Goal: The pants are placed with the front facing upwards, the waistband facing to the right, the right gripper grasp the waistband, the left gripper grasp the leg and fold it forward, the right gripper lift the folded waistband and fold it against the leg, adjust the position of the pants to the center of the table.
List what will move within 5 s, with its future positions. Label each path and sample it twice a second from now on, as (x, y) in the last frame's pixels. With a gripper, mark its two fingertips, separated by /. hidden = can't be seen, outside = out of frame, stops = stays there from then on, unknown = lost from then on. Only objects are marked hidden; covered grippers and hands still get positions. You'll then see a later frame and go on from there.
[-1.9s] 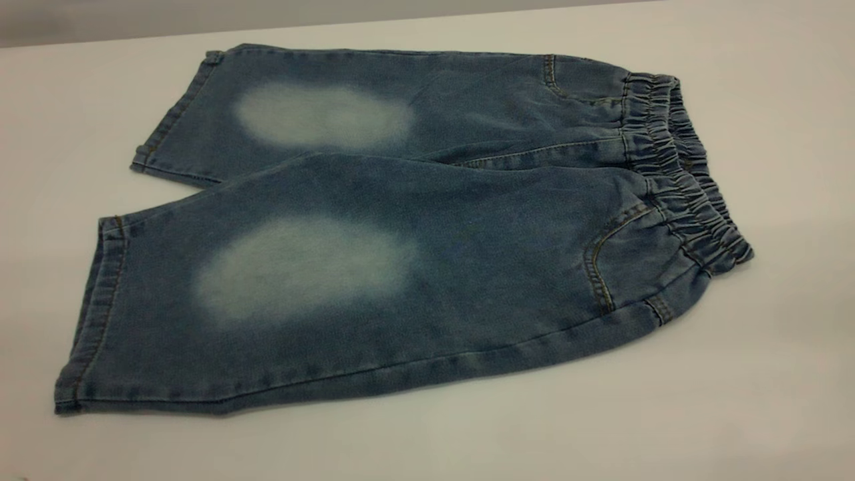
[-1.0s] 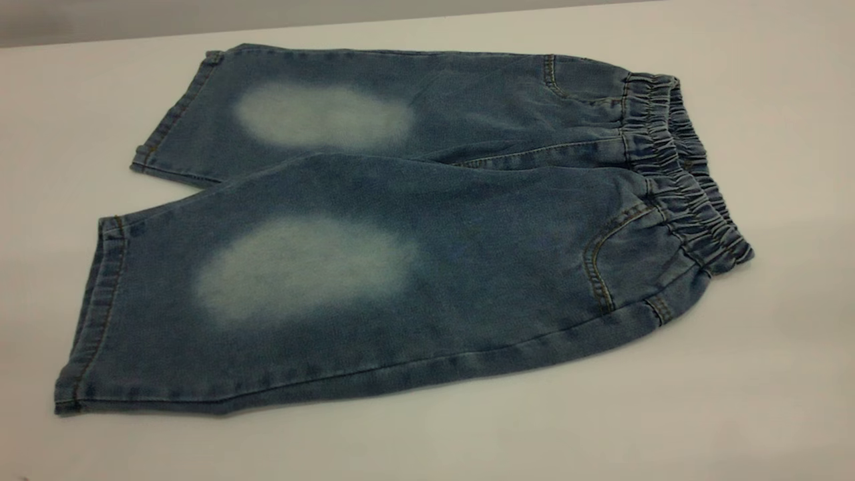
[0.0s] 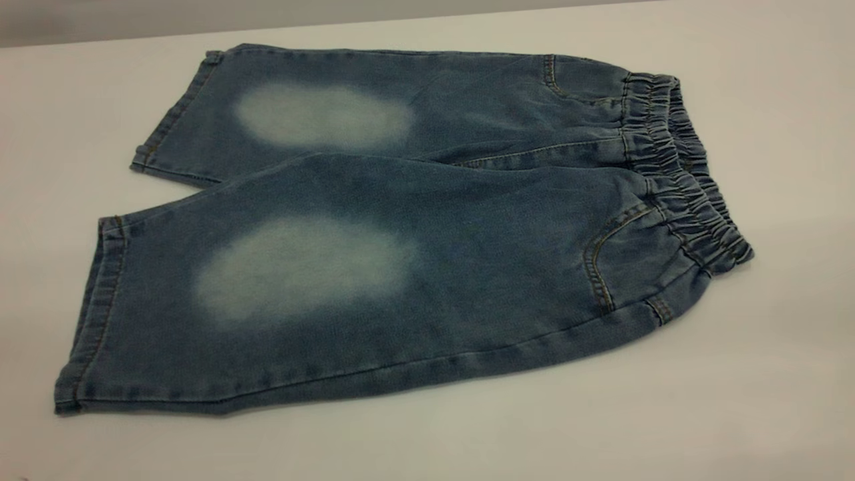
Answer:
robot's right gripper: outside outside outside (800, 142)/(846, 156) (718, 205)/(748, 231) (728, 235)/(754, 265) (714, 260)/(739, 290) (717, 245)/(742, 273) (706, 239)/(729, 268) (690, 236)/(702, 254) (680, 202)/(681, 205)

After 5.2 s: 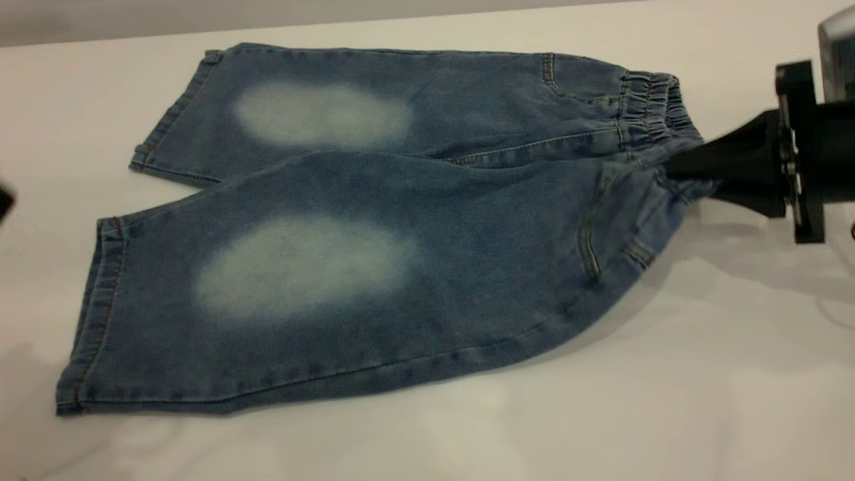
blue denim pants: (378, 219) (375, 218) (375, 218) (375, 218) (376, 218) (378, 218) (382, 230) (392, 255) (405, 206) (396, 155) (427, 124)
robot's left gripper: outside outside (4, 335)/(13, 388) (73, 340)/(77, 394) (87, 368)/(89, 418) (94, 389)/(94, 398) (82, 369)/(82, 375) (29, 328)/(30, 336) outside (39, 0)/(44, 7) outside
robot's right gripper: (671, 176)/(672, 179) (668, 158)/(668, 162) (668, 158)/(668, 161) (668, 158)/(668, 161) (668, 158)/(668, 161) (668, 158)/(669, 161) (680, 147)/(681, 151) (722, 245)/(723, 250) (739, 240)/(740, 245) (741, 188)/(742, 192) (746, 111)/(746, 116)

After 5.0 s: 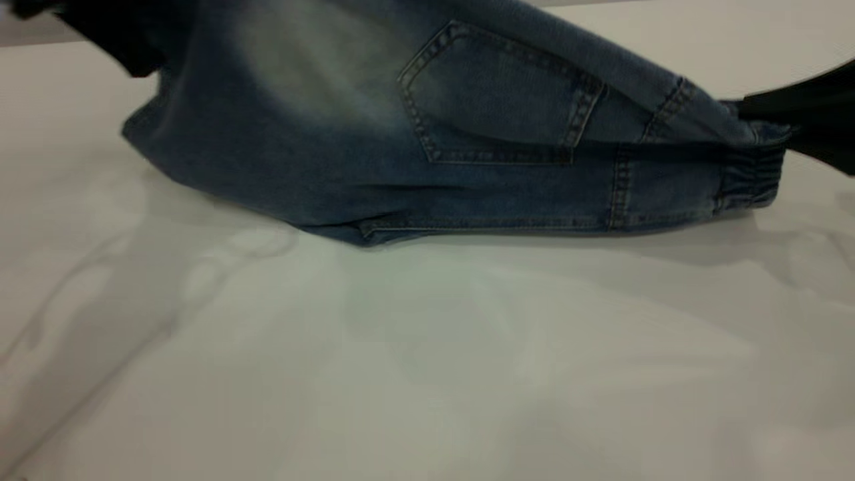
blue denim pants: (425, 124) (447, 126) (444, 135) (445, 138) (452, 148) (452, 148) (450, 148) (445, 147) (440, 143) (437, 134) (435, 130)
robot's left gripper: outside outside (216, 21)/(219, 26) (214, 24)/(220, 34) (203, 10)/(233, 57) (204, 12)/(231, 55) (244, 50)/(267, 89) (345, 66)/(367, 102) (395, 123)/(415, 151) (446, 151)/(465, 179) (406, 81)/(427, 109)
robot's right gripper: (745, 117)/(745, 121) (752, 95)/(752, 103) (751, 74)/(756, 122) (750, 80)/(755, 130) (737, 149)/(754, 195) (724, 148)/(739, 192) (732, 148)/(741, 173) (721, 133)/(722, 137) (711, 57)/(711, 61) (672, 6)/(673, 10) outside

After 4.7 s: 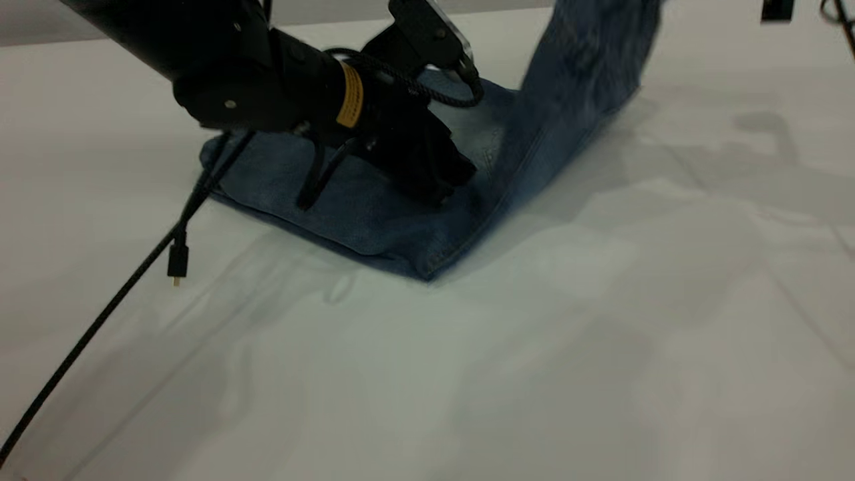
blue denim pants: (436, 130) (433, 131) (413, 133) (392, 135) (374, 140) (355, 147) (338, 156) (334, 160) stops
robot's left gripper: (447, 144)/(467, 173) (332, 71)/(355, 99) (343, 111)/(364, 137) (318, 44)/(342, 70) outside outside outside outside outside outside outside
robot's right gripper: outside outside outside outside outside outside outside/(235, 19) outside/(93, 33) (191, 113)/(249, 119) (262, 108)/(315, 112) (216, 165)/(270, 167)

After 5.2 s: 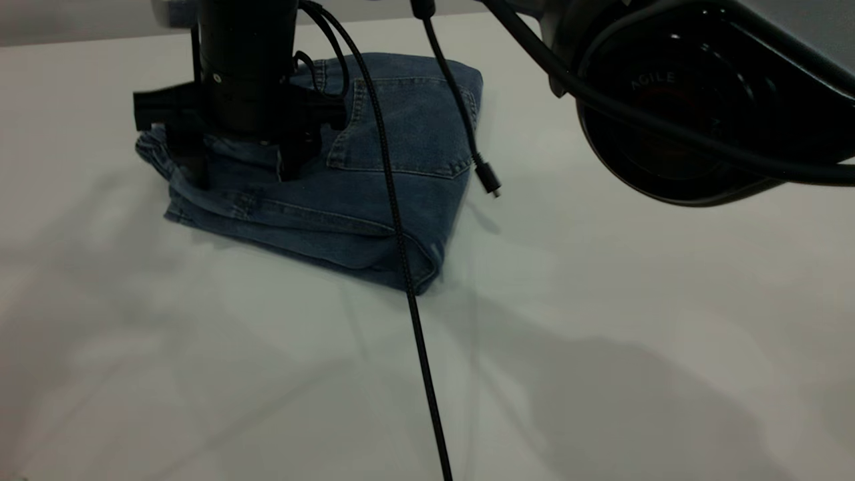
blue denim pants: (326, 166) (322, 172) (299, 186) (297, 187) (297, 187) (297, 187) (297, 187) (299, 188) (309, 195) (319, 202) (330, 208)
robot's right gripper: (218, 182)/(272, 180) (246, 215)/(299, 203) (210, 221)/(264, 208) (136, 112)/(195, 103) (56, 16)/(137, 9) (176, 273)/(238, 254) (149, 205)/(208, 191) (199, 208)/(250, 196) (242, 223)/(289, 208) (246, 229)/(292, 211) (314, 270)/(357, 246)

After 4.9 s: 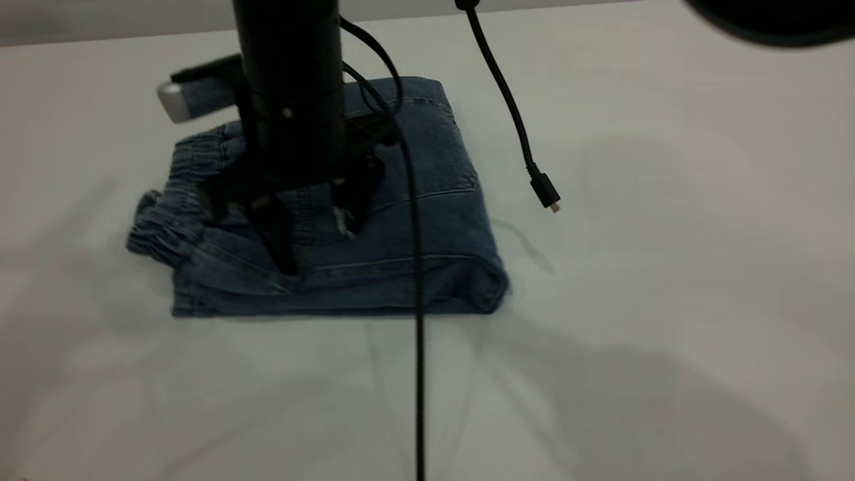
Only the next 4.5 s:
blue denim pants: (327, 207) (343, 212) (350, 214) stops
robot's right gripper: (299, 265)/(343, 242) (316, 201)/(358, 176) outside outside outside outside outside outside outside outside

